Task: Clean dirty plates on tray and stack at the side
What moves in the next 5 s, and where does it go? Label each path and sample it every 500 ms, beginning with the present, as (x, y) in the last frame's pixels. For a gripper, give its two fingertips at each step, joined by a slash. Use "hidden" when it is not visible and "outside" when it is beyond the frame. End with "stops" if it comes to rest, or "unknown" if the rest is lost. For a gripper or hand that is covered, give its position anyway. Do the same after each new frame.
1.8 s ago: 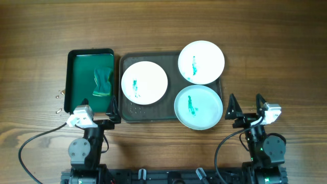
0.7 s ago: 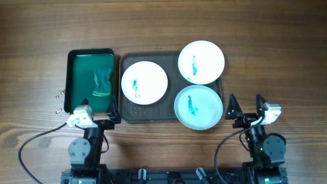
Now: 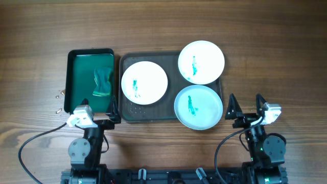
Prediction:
green sponge: (103, 82) (103, 82) (103, 82) (103, 82) (103, 82) (103, 82) (103, 82) (101, 81) (98, 79) (95, 78) (115, 80)
robot's left gripper: (87, 99)/(112, 96) (88, 99)/(112, 96) (81, 87)/(109, 84) (92, 71)/(119, 68) (82, 74)/(108, 66) (79, 78)/(105, 69) (78, 77)/(100, 69) (91, 80)/(104, 76) (104, 80)/(104, 80) (95, 70)/(95, 70) (105, 70)/(105, 70)
robot's right gripper: (232, 94)/(257, 94) (231, 95)/(257, 93) (227, 86)/(255, 79) (215, 59)/(239, 58) (175, 70)/(187, 71) (166, 79)/(172, 79) (165, 80)/(165, 80) stops

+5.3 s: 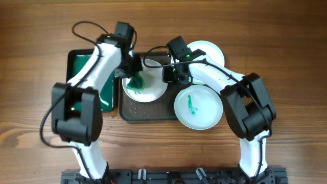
green sponge: (135, 82) (147, 86) (141, 85) (136, 82) (144, 82) (142, 87) (132, 83) (124, 75) (115, 69) (111, 68) (111, 68)
white plate: (145, 81) (145, 81) (144, 81) (144, 81) (144, 80) (145, 82) (145, 82) (145, 81) (147, 79) (158, 64) (164, 56)
robot's left gripper: (134, 73)/(134, 73) (151, 79)/(151, 79) (135, 83)/(135, 83) (135, 71)/(135, 71) (145, 85)/(145, 85) (132, 75)/(132, 75) (152, 86)/(152, 86) (128, 75)/(128, 75) (108, 59)/(108, 59) stops
robot's right gripper: (166, 79)/(166, 80) (166, 80)/(167, 80) (165, 80)/(165, 80) (165, 80)/(166, 80) (166, 80)/(166, 80) (166, 80)/(166, 80) (166, 81)/(166, 81) (166, 80)/(166, 80) (166, 81)/(167, 81) (182, 56)/(183, 56) (182, 51)/(182, 51)

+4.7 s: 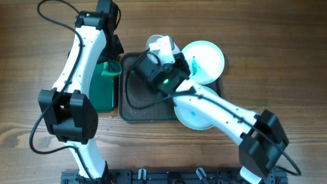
green sponge: (111, 68) (111, 68) (117, 66) (120, 65) (121, 65) (124, 66) (125, 66) (126, 66) (129, 66) (131, 66) (146, 77)
white plate: (163, 55) (165, 56) (226, 61) (256, 73) (250, 80) stops
pale blue plate: (198, 107) (198, 107) (198, 107) (198, 107) (198, 107) (198, 107) (198, 107) (190, 103) (172, 92) (153, 81) (152, 82)
robot's left gripper: (108, 58)/(108, 58) (108, 58)/(108, 58) (116, 56)/(116, 56) (117, 54)/(117, 54) (117, 54)/(117, 54) (122, 57)/(122, 57) (122, 57)/(123, 57) (122, 57)/(123, 57) (122, 57)/(123, 57) (130, 57)/(130, 57) (148, 78)/(148, 78)
robot's right gripper: (182, 53)/(182, 53) (180, 56)/(180, 56) (257, 52)/(257, 52) (275, 85)/(275, 85) (256, 88)/(263, 94) (219, 105)/(226, 107) (218, 107)/(223, 108) (220, 111)/(221, 111) (188, 92)/(189, 93) (174, 85)/(174, 85) (173, 86)/(173, 86)

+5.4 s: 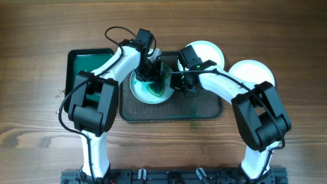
green sponge: (157, 86) (152, 84) (148, 81) (137, 86) (130, 56) (129, 56) (129, 57) (129, 58) (132, 60) (135, 61) (138, 62)
pale blue plate: (152, 82) (151, 83) (150, 83) (150, 87) (158, 82) (173, 62) (177, 57) (185, 71) (248, 63) (249, 73) (250, 81)
robot's left gripper: (160, 80)/(160, 80) (141, 83)/(141, 83) (153, 71)/(153, 71) (147, 87)/(147, 87) (127, 50)/(127, 49) (129, 50)/(129, 50) (129, 50)/(129, 50) (128, 52)/(128, 52) (133, 54)/(133, 53) (138, 54)/(138, 54) (138, 54)/(138, 54)
robot's right gripper: (173, 86)/(173, 86) (171, 87)/(171, 87) (172, 86)/(172, 86) (170, 87)/(170, 87) (183, 79)/(183, 79) (196, 62)/(196, 62) (194, 57)/(195, 57) (203, 62)/(204, 62) (277, 83)/(277, 83) (263, 87)/(271, 94) (230, 51)/(241, 53)

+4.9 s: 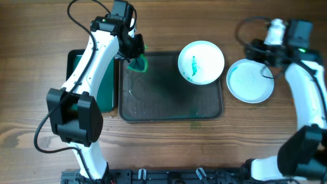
green sponge: (138, 62) (138, 62) (138, 62) (149, 72) (160, 82) (163, 86) (162, 86) (150, 84) (145, 78) (139, 73) (134, 66)
white plate: (201, 62) (194, 66) (174, 75) (170, 77) (166, 78) (163, 78) (163, 79) (162, 81) (162, 81) (162, 81) (187, 62)
robot's left gripper: (138, 54)/(138, 54) (138, 54)/(138, 54) (139, 54)/(139, 54) (151, 69)/(151, 69) (165, 80)/(165, 80) (151, 79)/(151, 79) (163, 72)/(163, 72) (156, 87)/(156, 87) (151, 75)/(151, 75) (138, 63)/(138, 63) (133, 54)/(133, 54)
robot's right gripper: (244, 49)/(255, 52) (221, 62)/(223, 62) (195, 76)/(195, 76) (185, 80)/(185, 80) (186, 82)/(186, 82) (185, 81)/(185, 82) (185, 81)/(185, 82) (185, 82)/(185, 82) (184, 82)/(185, 82) (185, 83)/(185, 83) (214, 59)/(214, 59)

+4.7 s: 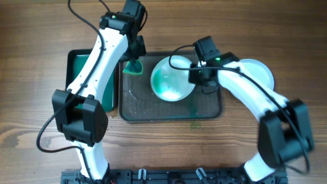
green sponge: (133, 67) (135, 65) (135, 65) (135, 65) (132, 67) (114, 73) (94, 81) (96, 82) stops
white plate: (173, 78) (197, 51) (193, 60) (216, 70) (253, 79) (250, 80) stops
robot's left gripper: (132, 57)/(132, 57) (133, 54)/(134, 54) (134, 54)/(134, 54) (134, 54)/(134, 54) (134, 54)/(134, 54) (101, 62)/(101, 62) (92, 83)/(104, 81) (64, 50)/(93, 46) stops
robot's right gripper: (197, 77)/(197, 77) (218, 55)/(218, 55) (221, 49)/(221, 49) (249, 65)/(250, 65) (273, 85)/(279, 90) (247, 66)/(264, 77) (232, 69)/(251, 77) (245, 48)/(273, 54) (263, 54)/(298, 56) (254, 65)/(287, 64) (236, 92)/(262, 91)

